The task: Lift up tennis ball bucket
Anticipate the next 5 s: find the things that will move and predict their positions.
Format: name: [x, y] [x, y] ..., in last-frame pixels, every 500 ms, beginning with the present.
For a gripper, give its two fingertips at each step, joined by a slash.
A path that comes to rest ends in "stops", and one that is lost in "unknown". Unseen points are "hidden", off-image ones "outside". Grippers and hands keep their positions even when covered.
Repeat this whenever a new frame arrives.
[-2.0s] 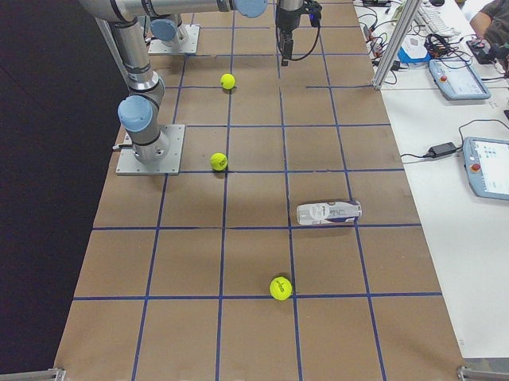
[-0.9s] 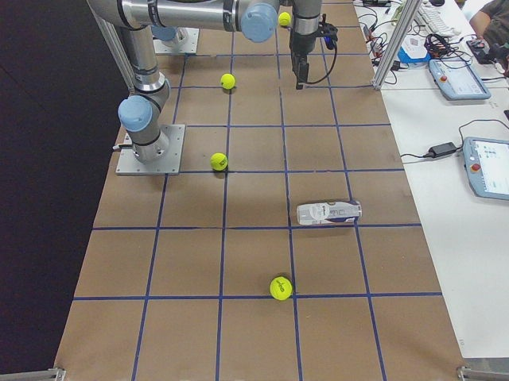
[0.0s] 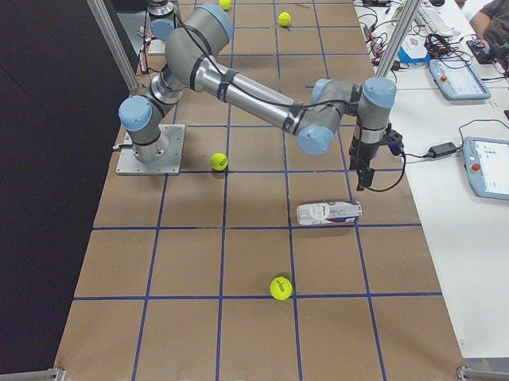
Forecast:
clear tennis ball can with white label: [328, 213] [328, 213] [328, 213] [328, 209] [324, 172] [315, 128] [305, 82] [295, 71] [286, 65] stops
robot's right gripper: [353, 172]/[360, 191] [352, 192]/[360, 213] [349, 199]/[357, 219] [349, 201]/[356, 217] [351, 166]/[360, 178] [324, 104]/[335, 112] [305, 63]/[318, 64] [285, 50]/[297, 48] [278, 49]/[294, 47] [287, 52]/[305, 52] [295, 54]/[314, 59]

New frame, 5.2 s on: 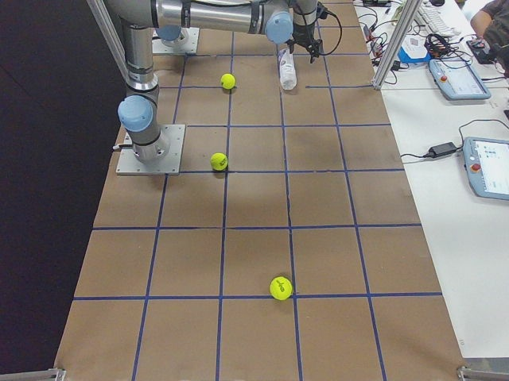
clear tennis ball can with white label: [287, 70] [287, 70] [287, 70] [287, 70] [287, 70] [296, 61] [306, 52] [313, 43] [312, 34] [312, 38] [312, 45]
robot's left gripper: [275, 2]/[279, 7] [278, 30]/[282, 30] [281, 42]/[284, 41] [282, 51]/[285, 48] [283, 57]/[286, 54] [287, 53]/[288, 52] [299, 38]/[299, 37] [315, 22]/[315, 22] [313, 13]/[313, 14] [315, 24]/[315, 25] [313, 39]/[313, 39]
robot's right gripper: [292, 52]/[311, 61] [275, 39]/[287, 54] [263, 39]/[269, 58] [270, 52]/[271, 71] [287, 50]/[288, 67] stops

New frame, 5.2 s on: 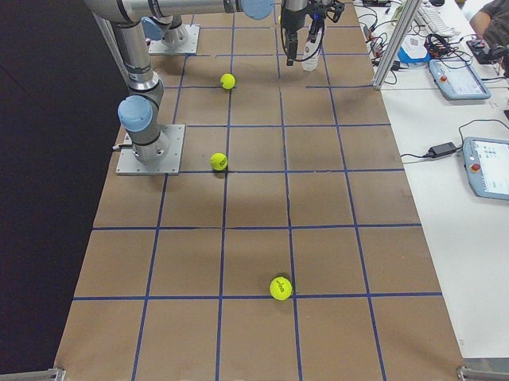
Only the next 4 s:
robot's left gripper: [312, 41]/[312, 41] [310, 39]/[309, 43] [311, 22]/[307, 32] outside/[290, 8] outside outside outside stops

